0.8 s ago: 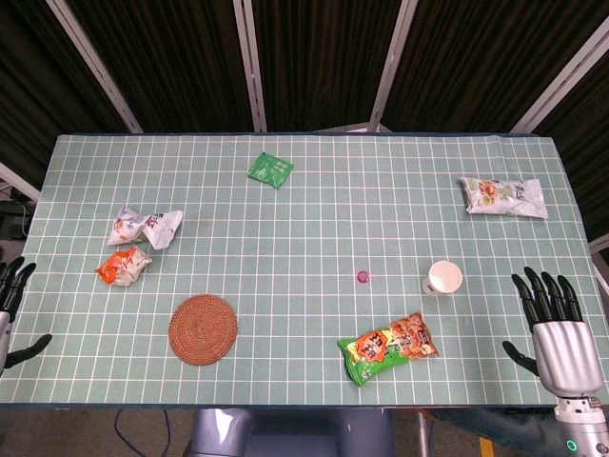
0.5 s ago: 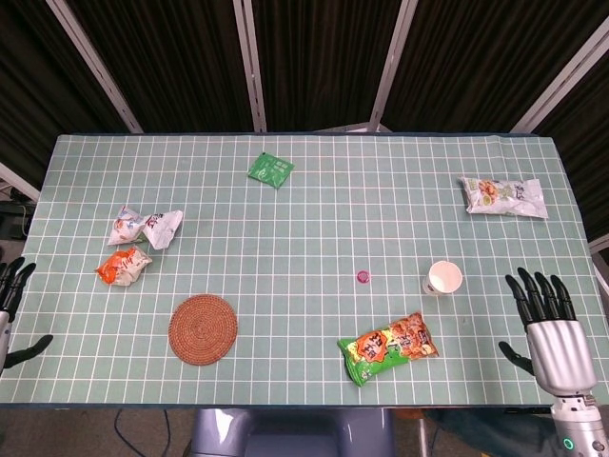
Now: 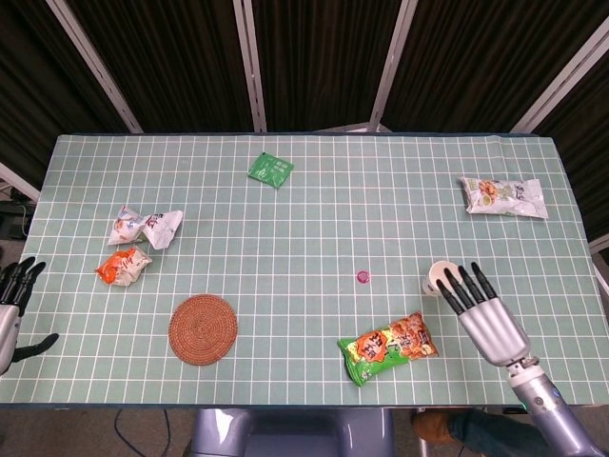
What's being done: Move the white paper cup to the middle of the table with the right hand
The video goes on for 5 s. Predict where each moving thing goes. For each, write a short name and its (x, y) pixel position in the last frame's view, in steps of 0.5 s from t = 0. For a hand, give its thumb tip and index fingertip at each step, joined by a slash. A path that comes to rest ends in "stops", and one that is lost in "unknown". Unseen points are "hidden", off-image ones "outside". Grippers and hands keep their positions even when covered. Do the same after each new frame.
white paper cup: (442, 278) (442, 278) (448, 277) (459, 281) (441, 282) (390, 293) (357, 300) (359, 306) (366, 313) stops
right robot hand: (459, 328)/(438, 281) (430, 312)/(392, 288) (470, 300)/(426, 254) (474, 296)/(448, 259) (449, 297)/(441, 261) (395, 307)/(379, 276) (364, 317)/(331, 283) (361, 326)/(326, 290) (356, 335)/(317, 310) (354, 335)/(312, 318) (355, 329)/(319, 315)

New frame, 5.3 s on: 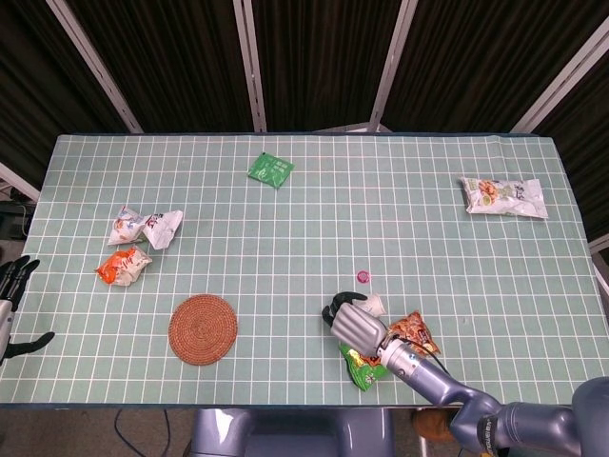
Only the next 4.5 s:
white paper cup: (364, 309) (351, 294) (354, 272) (353, 259) (359, 260) (359, 263) (361, 267) stops
right robot hand: (356, 326)/(324, 312) (347, 310)/(318, 283) (348, 283)/(336, 247) (347, 268)/(343, 229) (352, 266)/(350, 228) (348, 273)/(347, 227) (344, 285)/(342, 230) (348, 291)/(342, 234) (388, 303)/(383, 242) (439, 320)/(439, 253)

